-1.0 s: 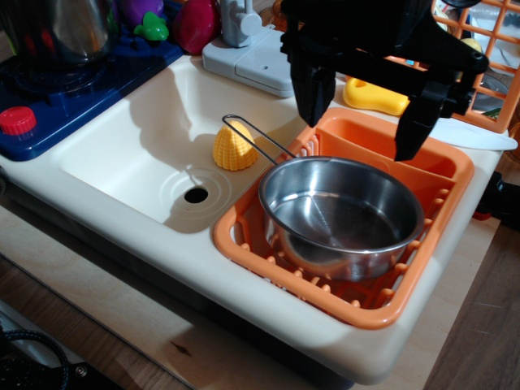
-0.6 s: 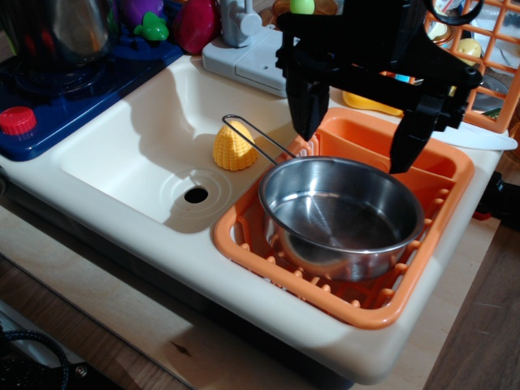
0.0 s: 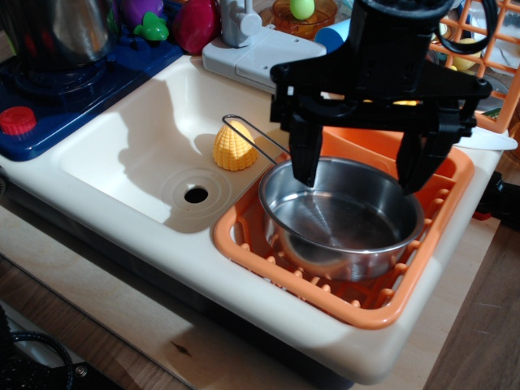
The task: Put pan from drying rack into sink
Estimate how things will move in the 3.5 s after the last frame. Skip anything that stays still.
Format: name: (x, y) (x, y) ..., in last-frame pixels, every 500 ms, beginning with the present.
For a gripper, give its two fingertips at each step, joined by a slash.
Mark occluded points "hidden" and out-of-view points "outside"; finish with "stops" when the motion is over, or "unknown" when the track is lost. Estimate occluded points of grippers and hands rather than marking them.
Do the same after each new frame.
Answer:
small steel pan: (340, 215) (340, 215) (340, 215) (340, 215) (340, 216) (334, 209) (297, 168) (229, 126)
black robot gripper: (308, 186)/(407, 194) (300, 213)/(398, 200) (290, 245)/(375, 220) (280, 276)/(352, 241) (290, 271)/(330, 246) (281, 241)/(296, 230) (230, 193)/(249, 180) (158, 148)/(180, 141)

